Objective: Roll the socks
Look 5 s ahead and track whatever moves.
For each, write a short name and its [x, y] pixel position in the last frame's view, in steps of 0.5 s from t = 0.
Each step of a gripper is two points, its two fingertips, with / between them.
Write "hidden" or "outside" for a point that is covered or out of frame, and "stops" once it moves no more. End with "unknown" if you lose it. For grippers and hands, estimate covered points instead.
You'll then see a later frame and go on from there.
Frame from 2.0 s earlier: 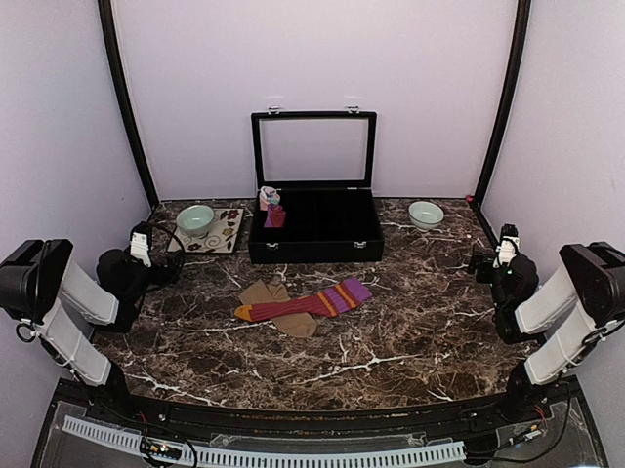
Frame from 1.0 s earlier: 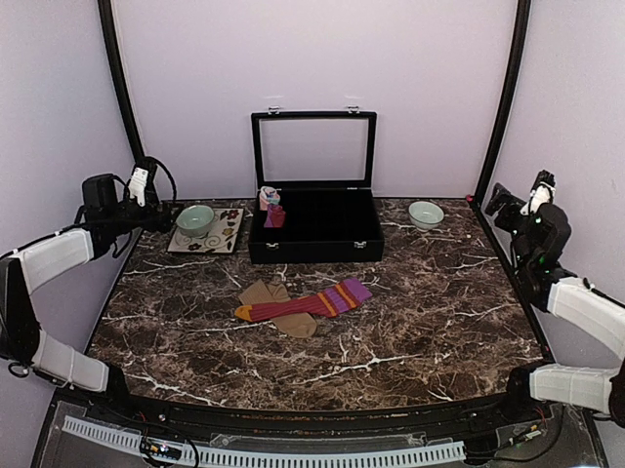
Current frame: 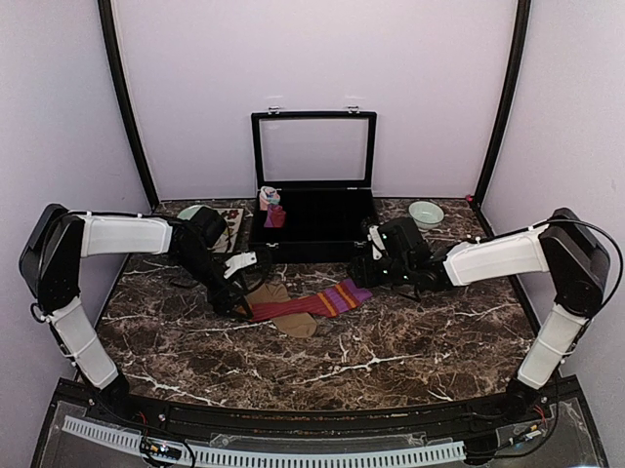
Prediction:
striped red and purple sock: [311, 303] [311, 303] [311, 304] [303, 317] [301, 318] [301, 318] [304, 319] [310, 324] [317, 325] stops
brown sock: [278, 308] [278, 308] [278, 308] [268, 313] stops
robot's left gripper: [247, 293]/[251, 317] [249, 297]/[252, 313] [248, 301]/[248, 304] [243, 291]/[242, 313] [230, 294]/[230, 316] [235, 303]/[235, 318] [247, 298]/[248, 299] [273, 273]/[273, 274] [298, 260]/[298, 262] [306, 253]/[306, 257] [294, 266]/[294, 270]
robot's right gripper: [348, 270]/[371, 265] [352, 284]/[367, 281] [353, 300]/[362, 297] [344, 326]/[355, 323] [339, 301]/[357, 295] [339, 316]/[353, 310] [346, 318]/[355, 316] [339, 341]/[347, 339] [338, 361]/[351, 356] [360, 343]/[380, 340] [339, 353]/[357, 350]

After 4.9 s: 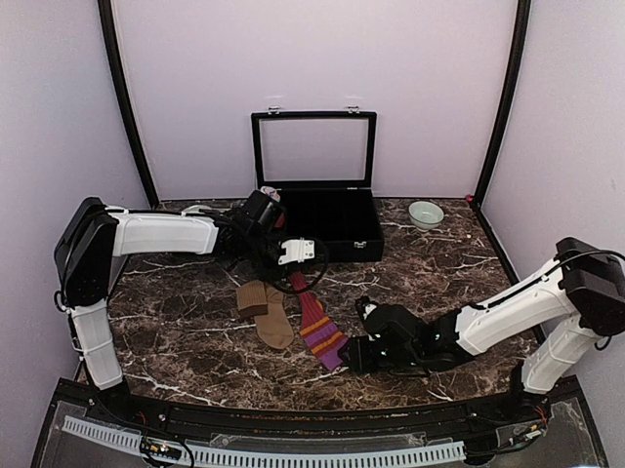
striped red and purple sock: [317, 327] [313, 327] [317, 312] [310, 315] [303, 317] [302, 318] [302, 318] [298, 323] stops
brown sock: [267, 314] [267, 314] [267, 314] [252, 310] [238, 305] stops
robot's left gripper: [297, 265]/[297, 269] [267, 274]/[267, 279] [250, 285]/[251, 288] [208, 283]/[210, 287] [211, 260]/[213, 266] [272, 251]/[275, 258] [288, 271]/[291, 276] [276, 281]/[278, 286] [274, 277]/[278, 289] [253, 254]/[260, 270] [237, 263]/[243, 280]
robot's right gripper: [339, 352]/[358, 350] [343, 352]/[346, 352] [355, 318]/[356, 318] [303, 346]/[303, 346] [280, 388]/[284, 382] [327, 322]/[335, 317] [317, 338]/[323, 335] [306, 364]/[311, 361] [307, 369]/[315, 364] [304, 306]/[312, 304] [305, 312]/[306, 312]

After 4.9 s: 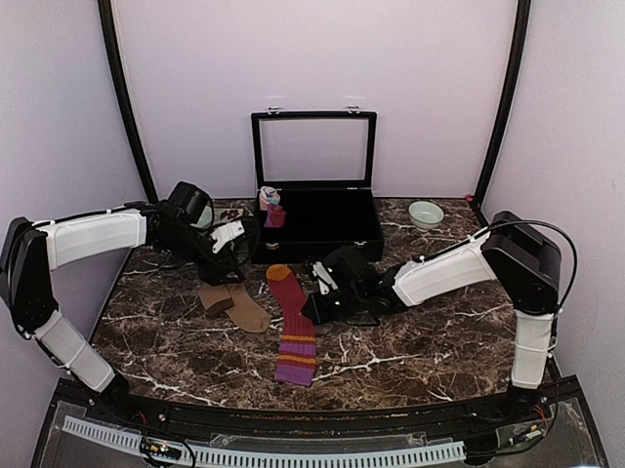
robot's left gripper: [237, 262]/[243, 280] [236, 266]/[242, 285] [234, 265]/[243, 291] [251, 289]/[257, 319] [293, 289]/[298, 317] [289, 289]/[296, 317] [284, 287]/[291, 319] [251, 297]/[254, 334] [251, 336]/[246, 366] [264, 343]/[257, 369] [272, 353]/[266, 369]
robot's right gripper: [303, 311]/[304, 311] [313, 307]/[316, 305] [303, 322]/[328, 302] [305, 393]/[316, 369] [298, 393]/[304, 372] [304, 390]/[308, 375] [302, 381]/[305, 371] [296, 373]/[296, 373] [295, 371]/[295, 371] [296, 368]/[297, 368] [298, 367]/[299, 366]

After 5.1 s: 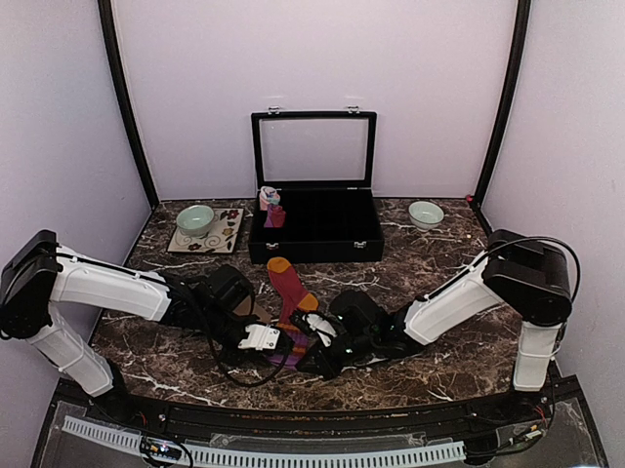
robot's left gripper: [272, 355]/[269, 364] [272, 360]/[271, 360] [279, 356]/[279, 357] [282, 354]/[282, 355] [277, 361]/[277, 362] [278, 361]/[278, 362] [279, 353]/[275, 366] [259, 335]/[252, 363] [272, 356]/[265, 378] [282, 350]/[279, 362] [284, 351]/[281, 363]
robot's right gripper: [299, 367]/[299, 367] [299, 367]/[300, 365] [311, 371]/[317, 362] [305, 374]/[310, 359] [301, 378]/[304, 364] [295, 373]/[296, 362] [296, 366]/[296, 365] stops

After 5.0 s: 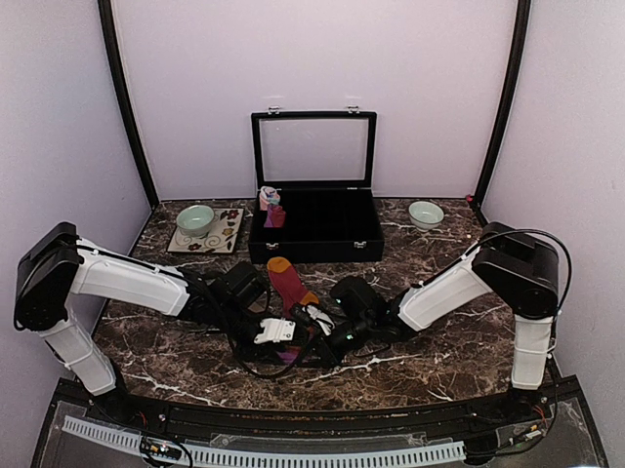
robot's left gripper: [284, 351]/[281, 363] [283, 359]/[283, 360] [285, 361]/[285, 362] [285, 361]/[285, 361] [286, 363]/[286, 363] [284, 360]/[284, 361] [283, 353]/[281, 363] [264, 330]/[260, 354] [273, 350]/[264, 374] [279, 350]/[272, 367] [280, 347]/[271, 369]
robot's right gripper: [299, 364]/[299, 364] [299, 364]/[302, 360] [319, 367]/[325, 356] [310, 374]/[315, 359] [298, 374]/[300, 362] [300, 372]/[302, 362] [298, 364]/[299, 360] [299, 359]/[299, 358] [293, 363]/[293, 363] stops

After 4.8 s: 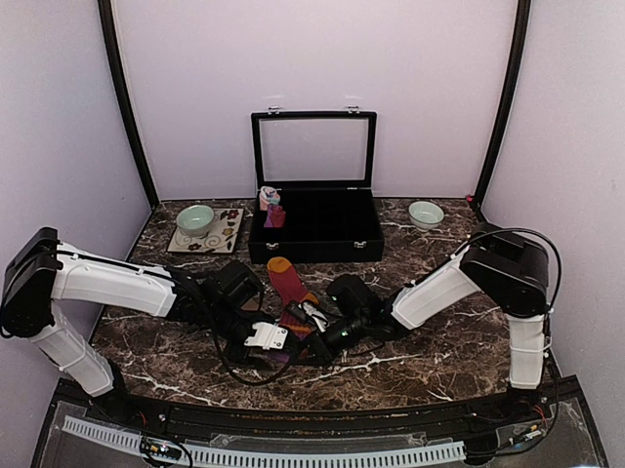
robot's left gripper: [280, 342]/[270, 368] [280, 354]/[273, 370] [281, 355]/[275, 369] [282, 353]/[278, 364] [286, 352]/[285, 355] [284, 358]/[283, 360] [282, 367]/[281, 368] [282, 368]/[281, 369] [280, 370]/[280, 371] [279, 370]/[279, 371] [270, 354]/[265, 370]
robot's right gripper: [294, 364]/[295, 363] [295, 363]/[295, 363] [295, 363]/[295, 363] [295, 364]/[295, 363] [299, 363]/[304, 359] [323, 366]/[343, 344] [333, 349]/[360, 314] [300, 377]/[306, 351] [294, 388]/[296, 366] [289, 379]/[290, 374] [296, 374]/[296, 373]

